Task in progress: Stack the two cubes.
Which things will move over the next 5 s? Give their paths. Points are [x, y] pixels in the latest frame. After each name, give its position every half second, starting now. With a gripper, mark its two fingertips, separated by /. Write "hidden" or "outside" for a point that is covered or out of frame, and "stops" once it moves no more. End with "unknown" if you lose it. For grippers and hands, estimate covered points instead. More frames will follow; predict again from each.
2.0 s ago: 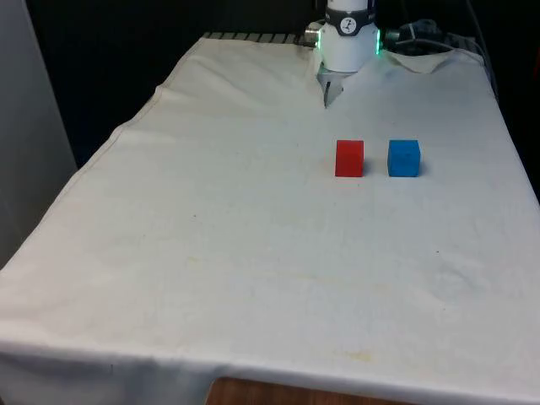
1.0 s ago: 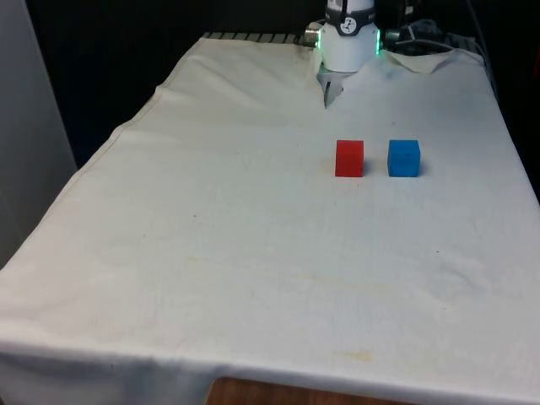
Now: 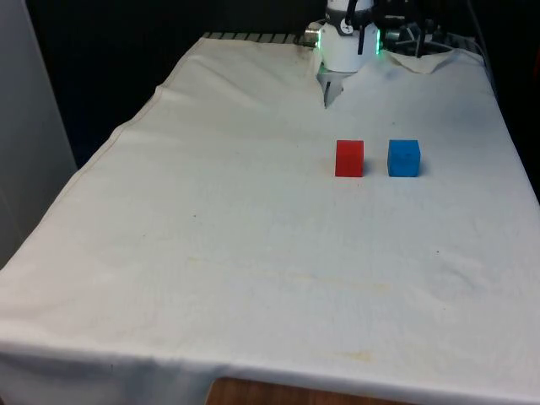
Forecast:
red cube: [349, 159] [349, 159] [349, 159] [349, 159] [349, 159] [349, 159] [349, 159] [349, 159] [348, 150] [345, 136] [342, 122]
black two-finger gripper: [359, 53]/[418, 57] [356, 78]/[413, 80] [337, 100]/[394, 101] [333, 115]/[389, 117] [324, 131]/[378, 132] [320, 142]/[373, 144] [320, 150]/[371, 152] [322, 164]/[368, 165] [323, 162]/[365, 162] [324, 148]/[361, 149] [324, 135]/[357, 136]

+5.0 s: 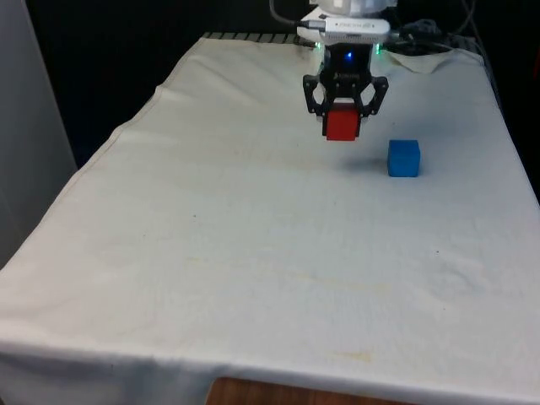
red cube: [342, 122] [354, 106] [366, 90] [387, 82] [413, 80] [420, 90] [427, 99] [434, 109] [423, 119] [413, 129] [409, 133]
black two-finger gripper: [324, 135]/[357, 136] [336, 120]/[370, 120] [348, 105]/[383, 104] [368, 98]/[404, 96] [393, 96]/[429, 93] [401, 105]/[436, 102] [408, 115]/[444, 111] [415, 124]/[451, 121] [405, 134]/[440, 131] [395, 144]/[429, 141] [391, 149]/[426, 146]

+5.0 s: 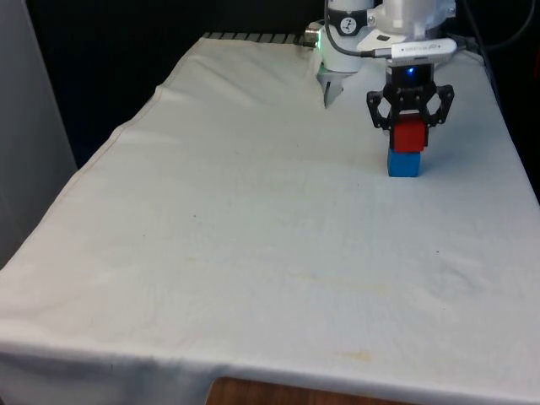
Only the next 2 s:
black two-finger gripper: [391, 149]/[426, 146] [391, 149]/[425, 146] [381, 144]/[436, 142] [383, 123]/[441, 120] [386, 101]/[445, 98]

